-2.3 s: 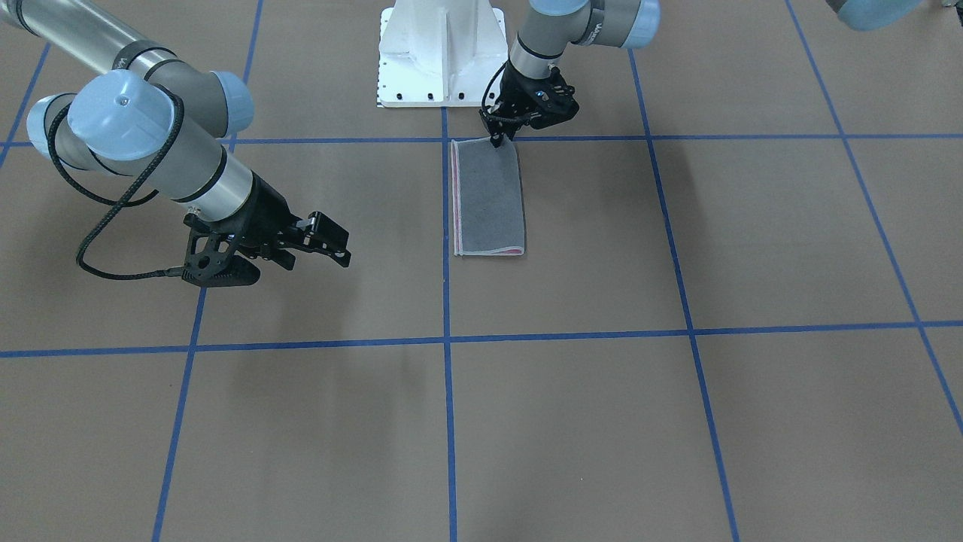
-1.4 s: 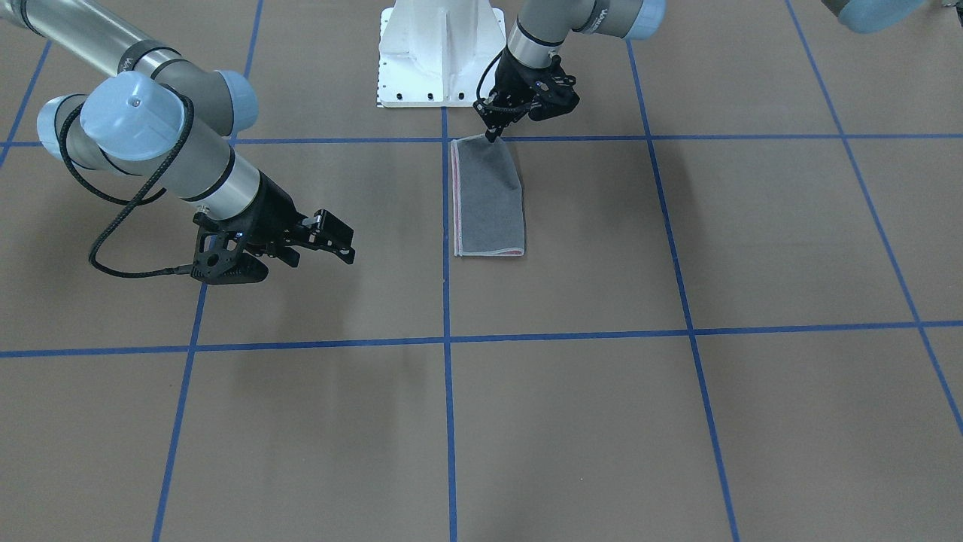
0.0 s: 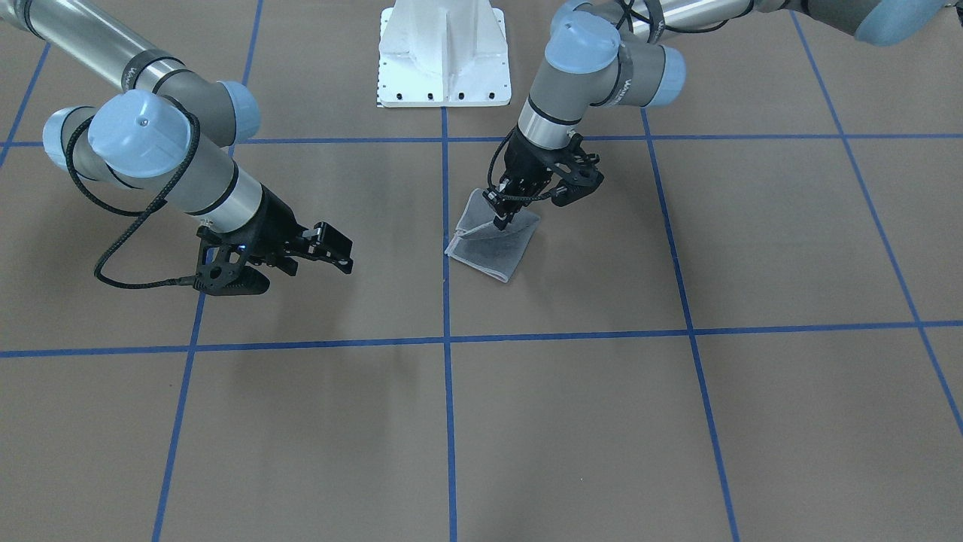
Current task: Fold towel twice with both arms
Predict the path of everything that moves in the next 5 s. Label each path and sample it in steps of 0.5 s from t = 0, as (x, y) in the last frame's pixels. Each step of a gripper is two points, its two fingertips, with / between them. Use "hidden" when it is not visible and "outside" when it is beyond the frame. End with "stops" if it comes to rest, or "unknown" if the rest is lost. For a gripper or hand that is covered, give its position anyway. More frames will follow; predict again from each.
grey and pink towel: (492, 236) (489, 250) (486, 263) stops
robot's left gripper: (499, 226)/(498, 227) (495, 236)/(494, 236) (485, 253)/(484, 254) (463, 274)/(461, 275) (484, 277)/(449, 297) (551, 292)/(512, 319) (664, 292)/(625, 313) (703, 293)/(664, 313) (711, 294)/(673, 314) stops
robot's right gripper: (350, 272)/(298, 274) (349, 273)/(298, 275) (349, 275)/(297, 277) (346, 280)/(295, 281) (349, 281)/(298, 282) (378, 279)/(325, 282) (466, 263)/(411, 271) (531, 253)/(482, 259) (511, 280)/(507, 280) (498, 295)/(498, 295) (484, 305)/(484, 305)

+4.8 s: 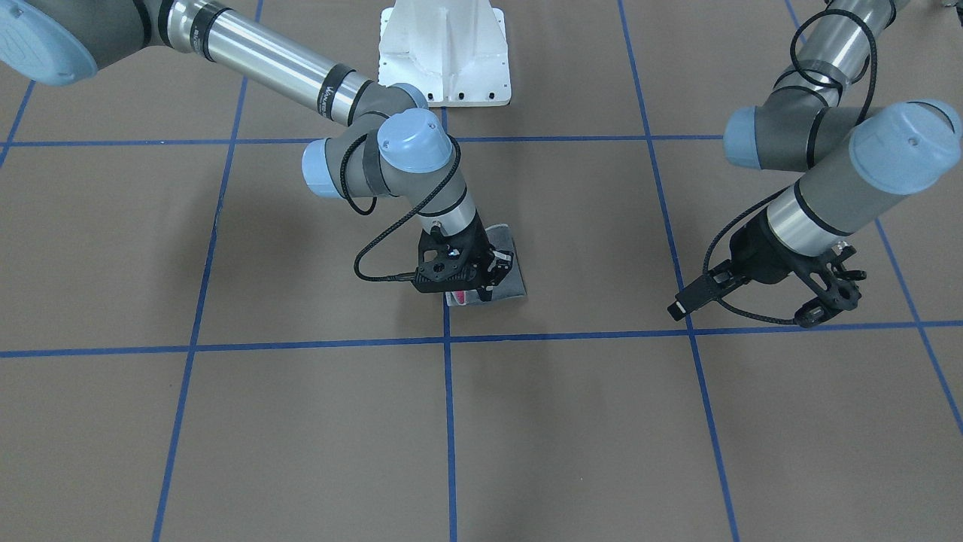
robot's left gripper: (711, 294)/(673, 314) (711, 294)/(673, 314) (711, 293)/(673, 314) (712, 292)/(674, 312) (743, 299)/(704, 317) (813, 307)/(769, 321) (944, 308)/(883, 310) outside/(954, 257) outside outside outside/(960, 162)
robot's right gripper: (489, 302)/(489, 302) (474, 308)/(474, 308) (469, 315)/(469, 315) (474, 319)/(448, 320) (435, 317)/(377, 315) (367, 318)/(309, 318) (209, 345)/(137, 354) (9, 332)/outside outside outside outside

